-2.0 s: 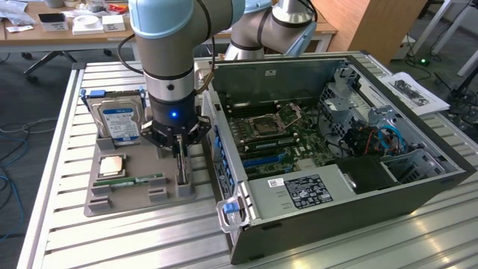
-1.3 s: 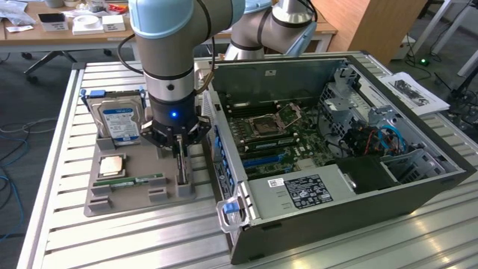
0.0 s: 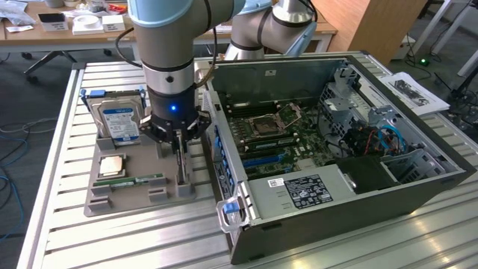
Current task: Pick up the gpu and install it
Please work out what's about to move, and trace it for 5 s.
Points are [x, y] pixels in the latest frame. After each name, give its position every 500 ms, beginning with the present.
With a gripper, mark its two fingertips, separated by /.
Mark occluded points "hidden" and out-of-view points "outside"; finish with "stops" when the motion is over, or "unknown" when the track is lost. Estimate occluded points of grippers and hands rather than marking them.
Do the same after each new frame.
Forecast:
graphics card: [181, 155] [180, 150] [180, 145] [178, 139] [178, 132] [177, 125] [176, 118] [175, 112] [175, 106] [174, 104] [174, 101]
gripper: [185, 149]/[176, 150] [184, 145]/[176, 146] [184, 139]/[175, 140] [183, 134]/[174, 135] [183, 128]/[174, 128] [182, 120]/[173, 121] [181, 113]/[172, 114] [181, 107]/[171, 108] [180, 102]/[170, 103] [180, 98]/[170, 99] [180, 94]/[169, 95]

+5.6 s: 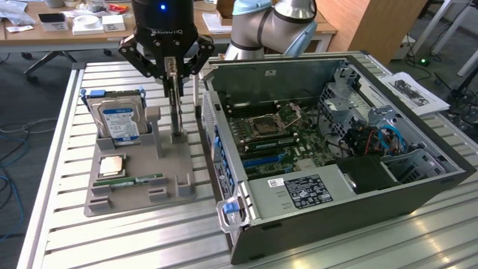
graphics card: [174, 97] [174, 96] [174, 95] [174, 93] [173, 89] [173, 85] [173, 83] [173, 81] [174, 81] [176, 80] [178, 80]
gripper: [179, 94]/[169, 95] [179, 94]/[169, 95] [179, 94]/[169, 94] [179, 91]/[169, 91] [179, 87]/[168, 87] [179, 83]/[168, 84] [178, 81]/[168, 81] [178, 80]/[168, 80] [178, 80]/[168, 80] [180, 80]/[169, 80] [184, 79]/[173, 80]

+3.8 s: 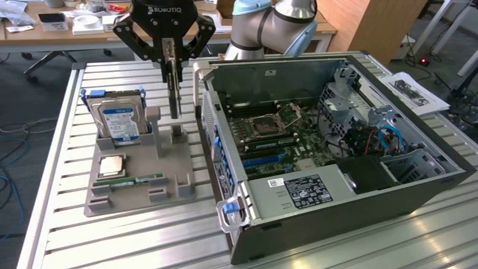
graphics card: [173, 81] [175, 80] [177, 80] [182, 80] [187, 80] [190, 80] [194, 79] [198, 79] [202, 79] [206, 78] [211, 78]
gripper: [178, 80]/[168, 80] [179, 80]/[168, 80] [182, 79]/[171, 80] [187, 79]/[176, 80] [192, 79]/[181, 79] [195, 79]/[184, 79] [198, 78]/[187, 79] [201, 78]/[191, 79] [204, 78]/[194, 79] [208, 78]/[198, 78] [212, 78]/[202, 78]

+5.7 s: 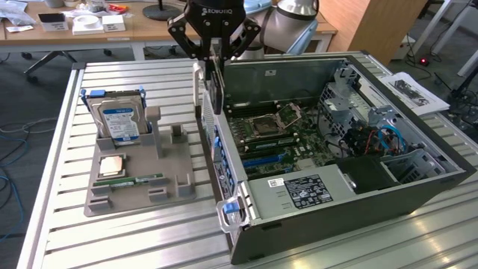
graphics card: [217, 78] [224, 78] [232, 77] [240, 77] [246, 76] [252, 76] [259, 75] [265, 75] [272, 74] [278, 74] [283, 73]
gripper: [218, 77]/[208, 78] [224, 77]/[214, 77] [233, 76]/[223, 77] [240, 75]/[231, 76] [247, 75]/[237, 75] [252, 74]/[243, 75] [258, 73]/[249, 74] [264, 73]/[256, 73] [271, 72]/[262, 73] [276, 72]/[268, 72] [282, 71]/[274, 72]

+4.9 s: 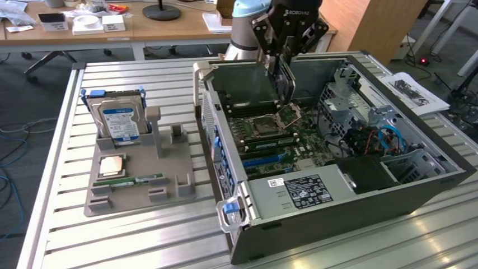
graphics card: [282, 73] [288, 73] [294, 72] [301, 72] [308, 72] [313, 71] [319, 71] [325, 70] [329, 70] stops
gripper: [281, 71]/[272, 72] [287, 71]/[278, 71] [293, 70]/[285, 70] [300, 69]/[292, 70] [307, 69]/[299, 69] [313, 68]/[306, 69] [319, 68]/[311, 68] [325, 68]/[318, 68] [330, 67]/[323, 68] stops

